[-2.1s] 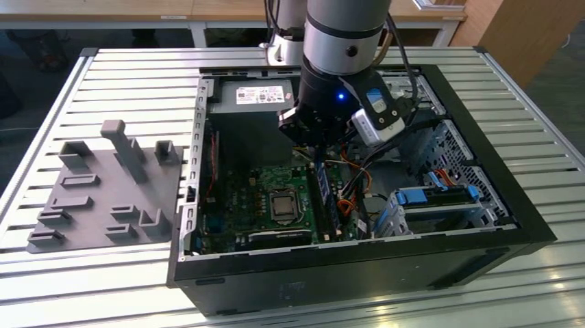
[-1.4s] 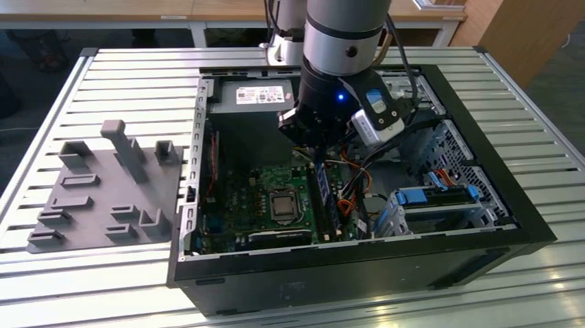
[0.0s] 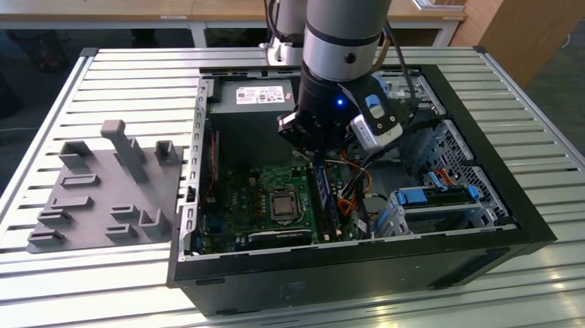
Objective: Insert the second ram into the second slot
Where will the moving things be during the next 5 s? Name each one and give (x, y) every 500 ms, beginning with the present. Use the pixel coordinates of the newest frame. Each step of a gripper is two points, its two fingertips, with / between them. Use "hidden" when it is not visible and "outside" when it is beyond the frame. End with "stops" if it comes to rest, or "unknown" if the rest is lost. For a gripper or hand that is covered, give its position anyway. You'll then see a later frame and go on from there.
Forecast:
blue RAM stick: (322, 173) (322, 174) (322, 176) (322, 178) (322, 180) (322, 182) (322, 183) (322, 184) (322, 186) stops
robot gripper: (316, 168)/(324, 168) (316, 169)/(324, 169) (316, 170)/(324, 170) (317, 173)/(324, 173) (317, 175)/(324, 175) (317, 177)/(324, 177) (317, 179)/(324, 179) (317, 179)/(324, 179) (317, 181)/(324, 181) stops

